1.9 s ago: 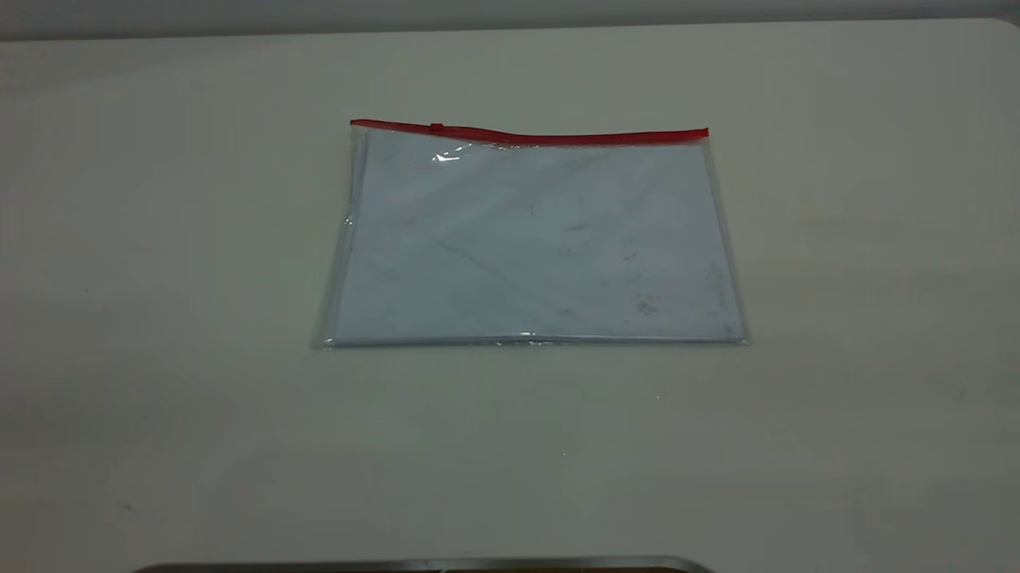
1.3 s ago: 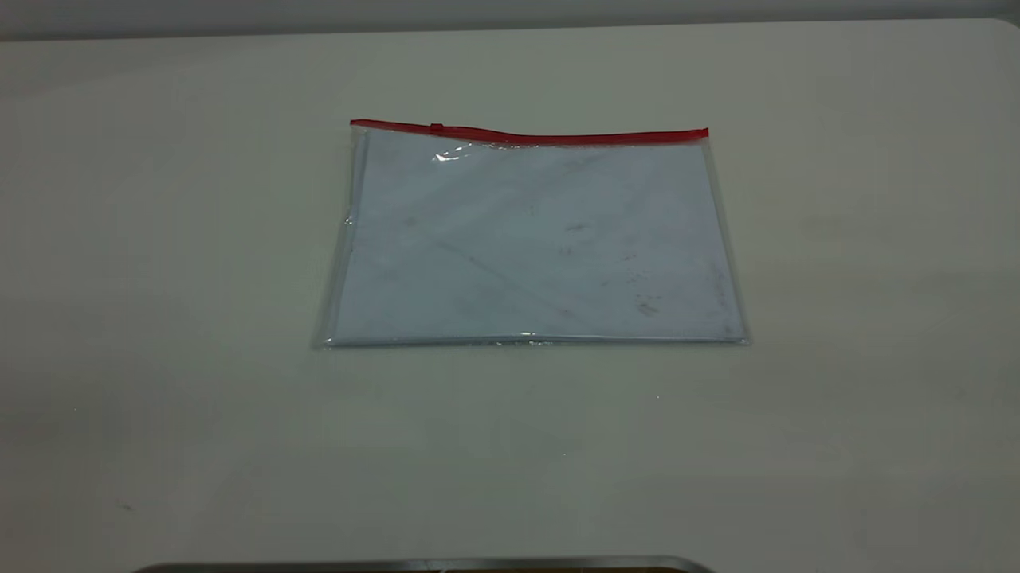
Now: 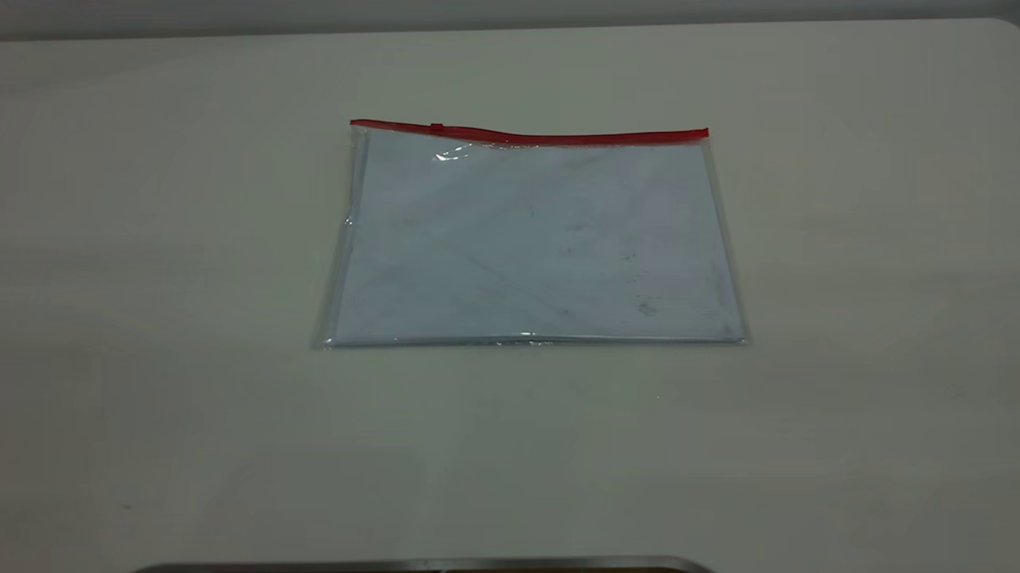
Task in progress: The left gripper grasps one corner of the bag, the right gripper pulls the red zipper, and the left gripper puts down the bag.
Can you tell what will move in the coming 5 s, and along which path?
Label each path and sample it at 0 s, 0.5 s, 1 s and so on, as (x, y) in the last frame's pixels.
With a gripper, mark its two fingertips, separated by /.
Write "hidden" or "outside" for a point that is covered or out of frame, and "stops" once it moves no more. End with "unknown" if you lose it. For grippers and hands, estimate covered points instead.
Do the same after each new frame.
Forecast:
clear plastic bag with red zipper: (534, 239) (534, 239) (534, 239) (534, 239) (534, 239) (534, 239) (534, 239) (535, 236) (536, 223) (535, 199) (563, 216)
robot's left gripper: outside outside outside (63, 23)/(136, 24) (248, 64)/(297, 55) (319, 136)/(358, 129) (337, 162)/(374, 156) (374, 159)/(404, 148) (412, 115)/(414, 115) (438, 42)/(437, 45) (496, 53)/(494, 58)
robot's right gripper: outside outside outside outside (1014, 24)/outside (1003, 15)/outside (997, 8)/outside (997, 7)/outside outside outside (670, 59)/(704, 40)

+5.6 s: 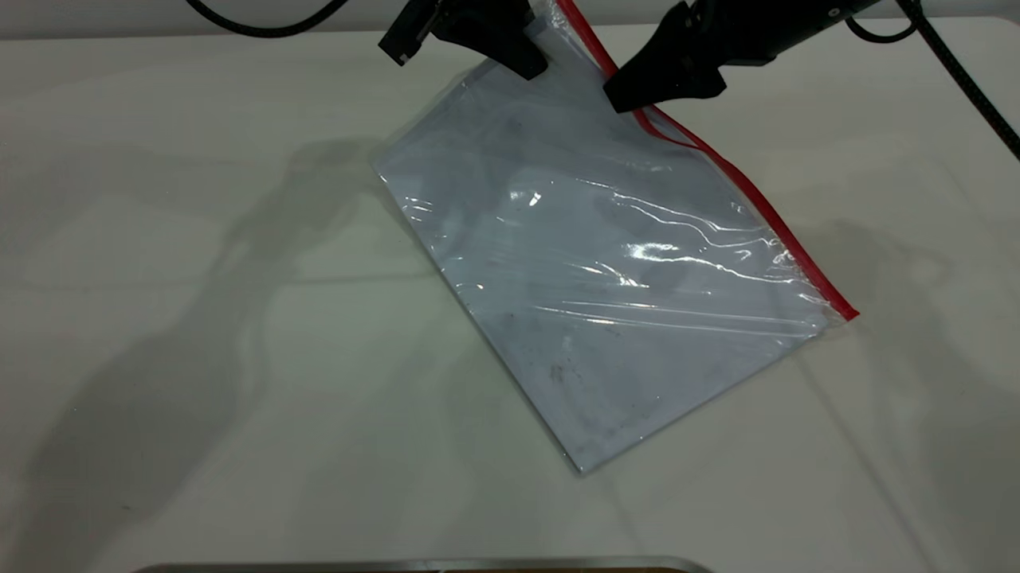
clear plastic bag with red zipper: (598, 239) (598, 241) (599, 243) (599, 245) (590, 247) (568, 232) (544, 220) (524, 247) (523, 259) stops
robot's left gripper: (548, 66)/(545, 71) (550, 65)/(547, 69) (556, 64)/(553, 68) (558, 60)/(556, 64) (542, 48)/(540, 52) (481, 29)/(480, 33) (477, 28)/(476, 33) (472, 8)/(467, 34) outside outside outside
robot's right gripper: (609, 91)/(635, 68) (608, 77)/(620, 66) (613, 75)/(616, 74) (644, 107)/(645, 106) (708, 170)/(710, 168) (765, 229)/(766, 228) (783, 260)/(786, 258) (766, 259)/(801, 242) (772, 62)/(815, 37) outside outside

